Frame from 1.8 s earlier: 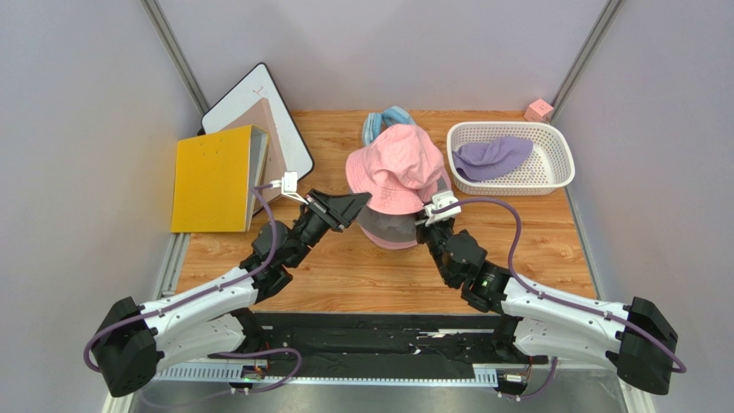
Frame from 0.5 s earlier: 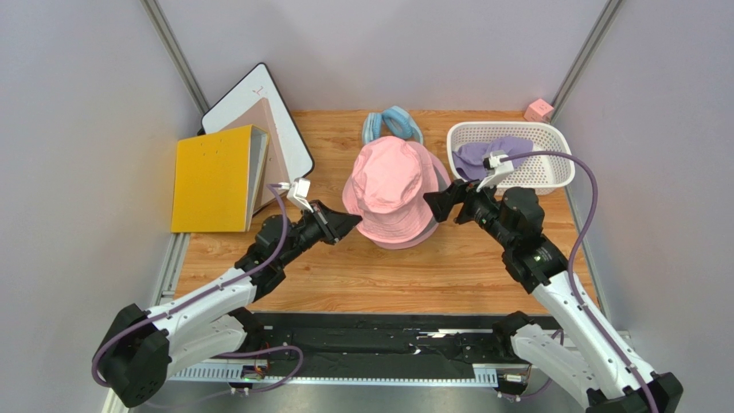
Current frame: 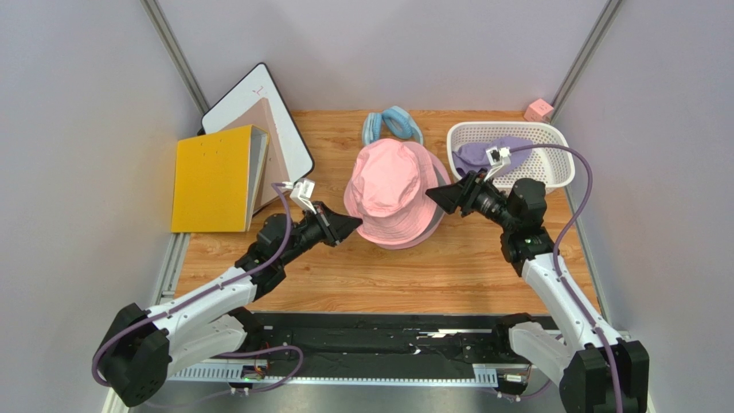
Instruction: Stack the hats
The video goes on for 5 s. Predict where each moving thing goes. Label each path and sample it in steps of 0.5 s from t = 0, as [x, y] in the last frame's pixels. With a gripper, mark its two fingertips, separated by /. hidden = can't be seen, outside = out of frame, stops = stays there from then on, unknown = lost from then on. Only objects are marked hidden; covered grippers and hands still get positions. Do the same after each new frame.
pink bucket hat: [391, 192] [389, 192] [392, 190] [395, 196] [399, 198] [398, 195] [397, 193] [395, 191] [398, 183] stops
robot's left gripper: [361, 220]/[361, 220] [361, 221]/[361, 221] [360, 213]/[360, 213] [361, 218]/[361, 218] [364, 210]/[364, 210] [353, 201]/[353, 201] [355, 200]/[355, 200] [355, 199]/[355, 199] [358, 190]/[358, 190] [347, 189]/[365, 191] [309, 183]/[337, 181]
robot's right gripper: [426, 190]/[435, 188] [428, 185]/[428, 185] [435, 188]/[435, 188] [439, 217]/[439, 217] [443, 217]/[443, 217] [438, 196]/[453, 196] [431, 175]/[443, 174] [430, 170]/[430, 170] [437, 164]/[437, 164] [440, 165]/[442, 166] [452, 162]/[478, 166]

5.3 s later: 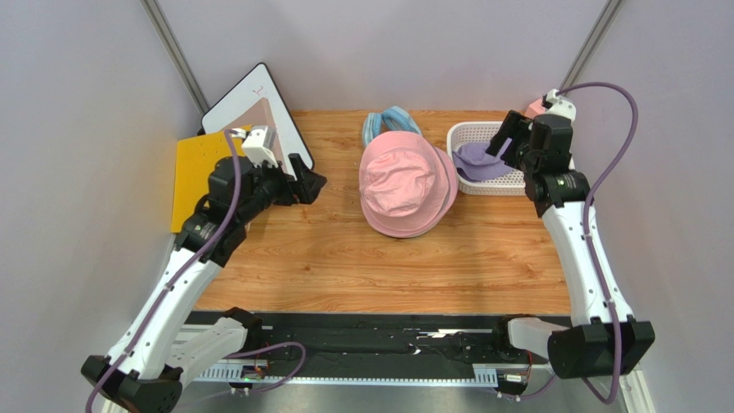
purple bucket hat: [492, 157] [492, 157] [492, 157] [493, 158] [502, 164] [514, 142] [500, 132] [449, 147] [427, 158] [425, 162] [414, 169]
robot's left gripper: [295, 178]/[325, 178] [289, 190]/[319, 195] [290, 194]/[320, 201] [291, 195]/[321, 203] [290, 195]/[320, 202] [293, 195]/[322, 206] [336, 207]/[356, 227] [372, 213]/[389, 231] [391, 211]/[394, 229] [417, 223]/[411, 234] [402, 205]/[392, 219]
robot's right gripper: [492, 140]/[521, 152] [474, 151]/[496, 164] [479, 147]/[495, 162] [480, 157]/[486, 164] [490, 160]/[490, 160] [522, 122]/[522, 122] [518, 98]/[518, 98] [459, 104]/[459, 104] [443, 116]/[443, 116] [444, 120]/[444, 120] [447, 142]/[447, 142]

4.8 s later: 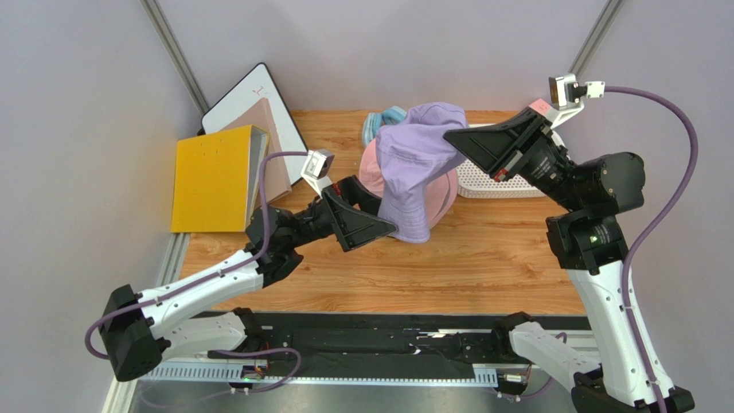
purple bucket hat: [415, 165] [411, 178] [405, 186] [411, 189] [409, 192] [403, 197] [397, 210] [397, 210] [395, 209] [395, 200] [395, 187]
robot's left gripper: [408, 211]/[398, 225] [386, 201]/[379, 209] [377, 193]/[375, 195] [382, 179]/[382, 179] [380, 192]/[380, 192] [373, 192]/[373, 192] [368, 190]/[368, 190] [368, 190]/[368, 190] [366, 189]/[366, 189] [361, 177]/[361, 177] [358, 175]/[358, 175]
robot's right gripper: [447, 132]/[447, 132] [445, 151]/[445, 151] [441, 163]/[441, 163] [445, 177]/[445, 177] [435, 182]/[435, 182] [430, 179]/[452, 174] [434, 180]/[448, 178] [431, 199]/[440, 192] [434, 205]/[434, 205] [441, 179]/[441, 179] [438, 167]/[438, 167]

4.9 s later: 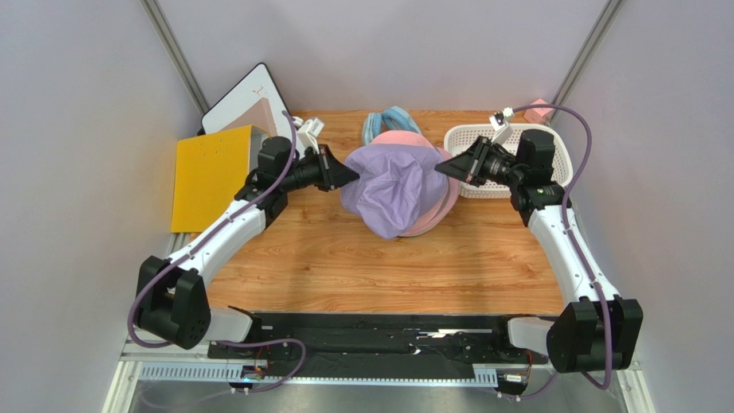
pink bucket hat: [406, 180] [409, 177] [415, 172] [417, 171] [418, 170] [420, 169] [422, 169] stops
purple bucket hat: [395, 188] [397, 178] [402, 170] stops
pink and cream brimmed hats: [411, 188] [414, 186] [418, 183] [421, 181] [421, 181] [422, 179] [424, 179] stops
robot's left gripper: [358, 175]/[358, 175] [363, 163]/[363, 163] [370, 157]/[370, 157] [355, 170]/[366, 167] [365, 158]/[369, 156] [368, 153]/[368, 153] [376, 149]/[376, 149] [379, 150]/[379, 150] stops
robot's right gripper: [438, 167]/[438, 167] [443, 161]/[443, 161] [447, 162]/[447, 162] [452, 165]/[452, 165] [452, 168]/[452, 168] [459, 170]/[459, 170] [446, 179]/[446, 179] [457, 158]/[469, 161] [438, 140]/[448, 142] [436, 133]/[445, 134] [435, 133]/[443, 134]

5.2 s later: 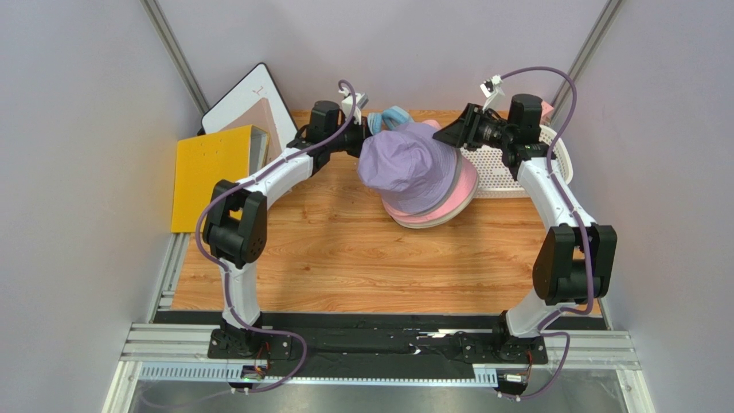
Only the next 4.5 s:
purple bucket hat: [407, 168] [412, 166] [417, 163] [422, 165] stops
robot's left gripper: [383, 148]/[383, 148] [385, 147]/[385, 147] [392, 145]/[392, 145] [365, 156]/[386, 155] [340, 145]/[366, 145] [370, 125]/[397, 130] [352, 132]/[381, 137] [305, 142]/[335, 141] [266, 168]/[299, 164] unknown
robot's right gripper: [434, 135]/[440, 135] [444, 138]/[444, 138] [453, 142]/[453, 142] [458, 147]/[458, 147] [463, 152]/[463, 152] [463, 154]/[463, 154] [461, 155]/[486, 167] [496, 163]/[522, 180] [501, 184]/[529, 199] unknown

